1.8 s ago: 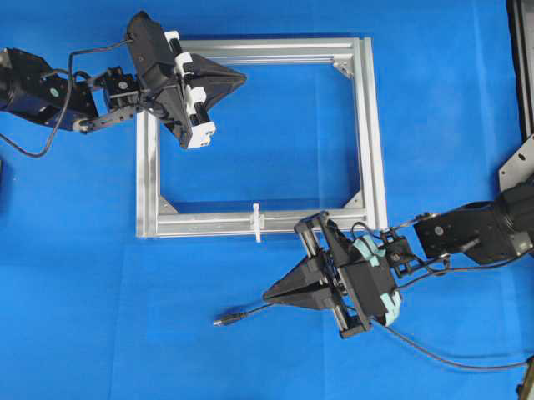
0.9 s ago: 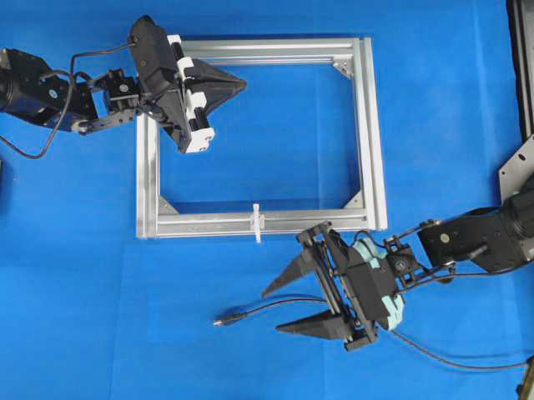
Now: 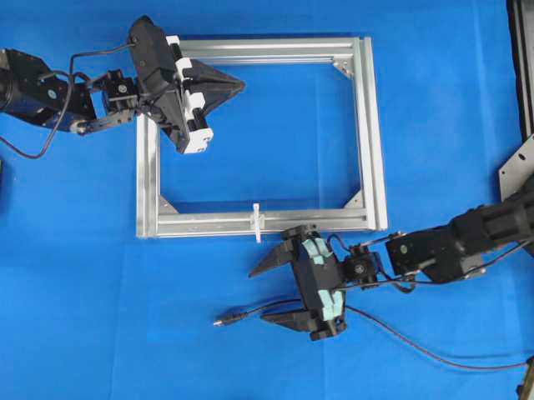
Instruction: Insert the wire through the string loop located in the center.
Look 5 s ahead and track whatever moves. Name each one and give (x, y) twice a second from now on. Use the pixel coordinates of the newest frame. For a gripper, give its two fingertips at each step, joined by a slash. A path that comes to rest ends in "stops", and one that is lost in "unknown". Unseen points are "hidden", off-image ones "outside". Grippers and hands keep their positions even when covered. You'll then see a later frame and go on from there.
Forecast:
black wire with plug: (375, 320) (375, 320) (375, 320) (373, 314) (373, 309) (373, 307) (375, 306) (378, 305) (381, 304) (388, 286) (397, 264)
robot's right gripper: (260, 323)/(250, 278) (257, 321)/(248, 279) (256, 314)/(253, 297) (254, 305)/(254, 304) (258, 306)/(257, 304) (258, 306)/(258, 304) (258, 306)/(258, 304) (259, 306)/(258, 305) (265, 304)/(265, 302) (311, 288)/(310, 286) (316, 269)/(316, 267)

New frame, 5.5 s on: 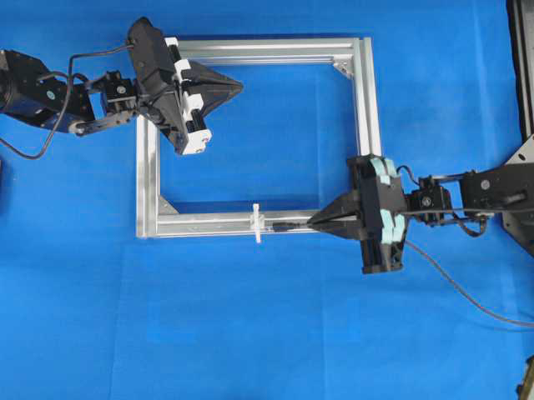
black wire with plug: (406, 242) (404, 238) (404, 236) (404, 236) (399, 237) (389, 242) (380, 247) (375, 252) stops
robot's left gripper: (237, 90)/(238, 94) (237, 91)/(238, 94) (237, 91)/(238, 94) (237, 91)/(238, 94) (237, 91)/(238, 94) (237, 91)/(238, 94) (237, 90)/(238, 94) (237, 91)/(238, 94) (237, 147)/(238, 151) (226, 229)/(225, 233) (224, 240)/(224, 244)
robot's right gripper: (311, 227)/(311, 226) (309, 220)/(309, 218) (310, 220)/(309, 218) (309, 220)/(309, 218) (309, 220)/(309, 218) (296, 221)/(296, 220) (261, 226)/(261, 224) (257, 226)/(257, 225) stops

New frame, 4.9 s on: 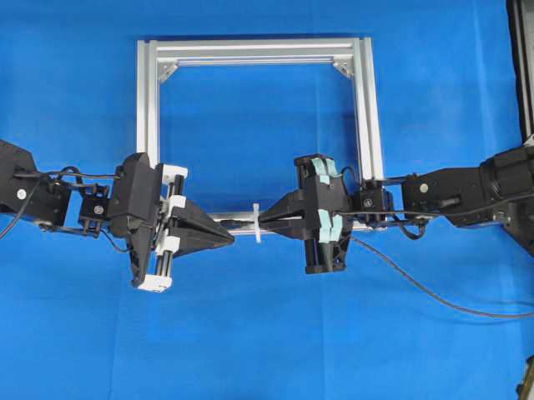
black wire with plug: (375, 252) (375, 252) (375, 252) (375, 252) (375, 252) (375, 252) (375, 252) (375, 253) (375, 253) (375, 253) (365, 259)
robot's left gripper: (224, 240)/(224, 244) (228, 227)/(223, 257) (230, 213)/(221, 270) (234, 209)/(229, 262) (234, 209)/(229, 262) (234, 209)/(229, 262) (233, 210)/(229, 262) (230, 228)/(230, 236) (231, 227)/(230, 235) (230, 227)/(230, 235) (215, 225)/(215, 232)
robot's right gripper: (257, 226)/(257, 225) (257, 226)/(257, 225) (257, 226)/(257, 225) (258, 227)/(258, 225) (258, 227)/(258, 225) (257, 227)/(257, 226) (257, 227)/(257, 226) (258, 228)/(258, 227) (259, 229)/(259, 226) (261, 253)/(259, 200) (261, 253)/(259, 200)

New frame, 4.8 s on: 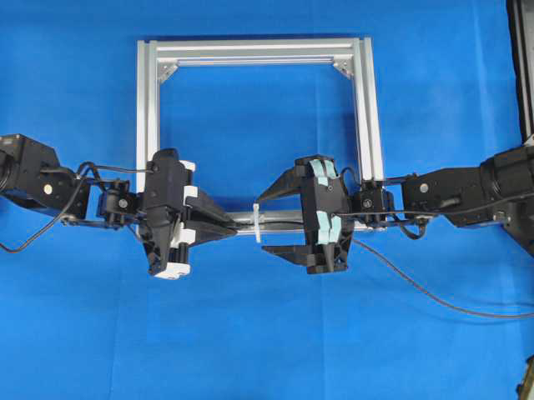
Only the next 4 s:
black wire with plug: (375, 253) (348, 268) (333, 271) (325, 266) stops
robot's left gripper: (229, 227)/(228, 235) (173, 217)/(173, 224) (124, 208)/(124, 215) (117, 211)/(116, 219) (117, 194)/(112, 237) (121, 191)/(115, 240) (124, 188)/(115, 240) (124, 185)/(116, 238) unknown
robot's right gripper: (260, 253)/(259, 200) (260, 253)/(259, 200) (262, 253)/(260, 200) (262, 253)/(260, 200) (262, 253)/(260, 200) (265, 253)/(263, 200) (270, 248)/(267, 190) (272, 247)/(268, 189) unknown

